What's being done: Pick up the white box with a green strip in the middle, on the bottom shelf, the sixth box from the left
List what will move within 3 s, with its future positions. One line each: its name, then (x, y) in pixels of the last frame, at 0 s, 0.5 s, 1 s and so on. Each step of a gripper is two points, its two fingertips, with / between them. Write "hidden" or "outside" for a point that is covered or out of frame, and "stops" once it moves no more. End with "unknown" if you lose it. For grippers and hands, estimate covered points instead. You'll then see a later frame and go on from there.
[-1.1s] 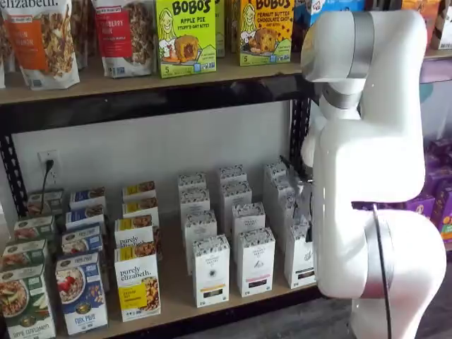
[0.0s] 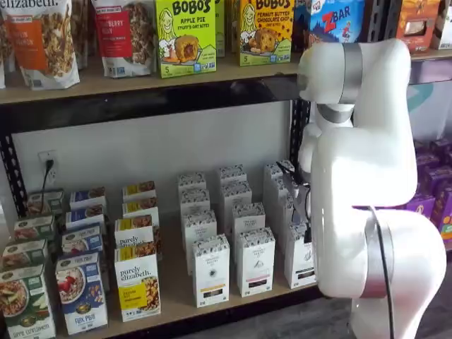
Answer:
robot gripper: (307, 243)/(301, 225) (306, 245)/(300, 228) (306, 250)/(300, 233) (306, 253)/(301, 237) (306, 253)/(302, 241) stops

